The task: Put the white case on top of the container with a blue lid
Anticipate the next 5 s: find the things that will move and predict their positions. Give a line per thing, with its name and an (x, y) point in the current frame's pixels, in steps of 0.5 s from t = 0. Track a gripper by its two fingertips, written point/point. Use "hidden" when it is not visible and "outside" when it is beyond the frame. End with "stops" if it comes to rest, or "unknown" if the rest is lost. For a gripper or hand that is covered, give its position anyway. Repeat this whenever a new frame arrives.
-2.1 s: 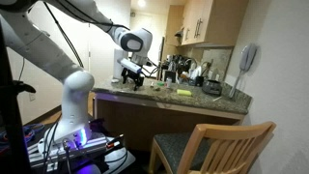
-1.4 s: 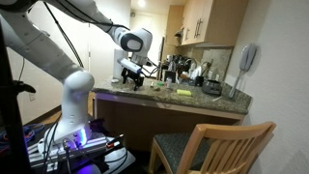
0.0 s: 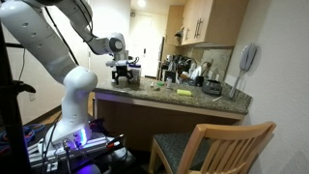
gripper: (130, 84)/(119, 84) (111, 68)/(99, 67) (111, 66)/(100, 64) (117, 78)/(108, 75) (117, 80)/(107, 77) (113, 78)/(103, 76) (116, 75)/(106, 73) (121, 77)/(111, 75) stops

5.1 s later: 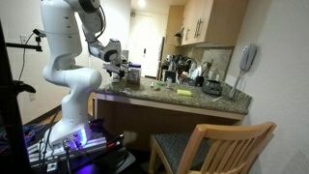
gripper: (121, 79)/(111, 76) (119, 81)/(110, 78) (124, 80)/(114, 80) (123, 81)/(113, 81) (116, 85)/(105, 85) (116, 85)/(105, 85) (116, 85)/(105, 85) (115, 81)/(105, 81) (117, 81)/(107, 80) (119, 81)/(112, 80) (118, 81)/(113, 80)

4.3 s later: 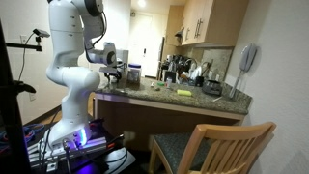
small white case: (115, 81) (115, 79) (115, 76) (115, 73) (117, 67) (122, 58) (126, 55) (129, 59) (132, 61) stops
gripper: (118, 82)/(110, 80) (118, 81)/(113, 80) (117, 81)/(113, 80) (119, 69)/(114, 69) (120, 64)/(114, 64) (126, 58)/(122, 57) (129, 54)/(125, 54) (131, 60)/(128, 59) (136, 63)/(133, 61) (139, 63)/(135, 61) (138, 64)/(133, 62)

